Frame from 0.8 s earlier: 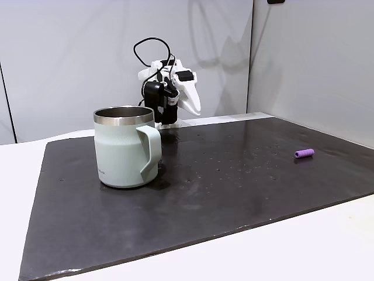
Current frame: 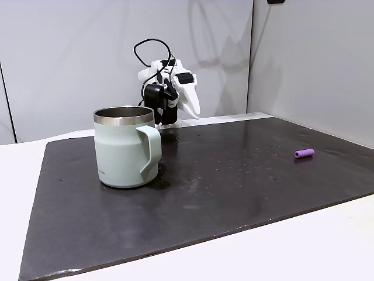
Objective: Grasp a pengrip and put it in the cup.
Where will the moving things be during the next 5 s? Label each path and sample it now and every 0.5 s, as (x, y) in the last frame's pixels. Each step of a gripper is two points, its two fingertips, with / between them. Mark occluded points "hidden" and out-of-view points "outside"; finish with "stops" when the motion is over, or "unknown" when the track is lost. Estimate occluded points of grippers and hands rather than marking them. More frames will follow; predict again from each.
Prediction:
purple pen grip: (304, 153) (304, 153) (304, 153) (304, 153) (304, 153) (304, 153) (304, 153) (300, 152) (297, 113) (268, 79) (200, 67)
white robot gripper: (198, 116)/(197, 119) (205, 90)/(204, 93) (244, 67)/(234, 79) (277, 85)/(261, 95) (302, 121)/(283, 125) (315, 143)/(296, 144) (311, 153)/(300, 151) (303, 153)/(297, 151) (299, 113)/(294, 113) (270, 78)/(265, 78) (201, 66)/(199, 65)

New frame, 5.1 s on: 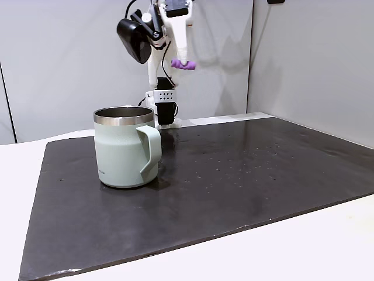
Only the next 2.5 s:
purple pen grip: (183, 64) (125, 71) (110, 61) hidden hidden hidden
white robot gripper: (184, 64)/(183, 63) (124, 71)/(126, 69) (110, 60)/(112, 60) (98, 32)/(118, 66) (105, 23)/(124, 59) (109, 17)/(127, 55)

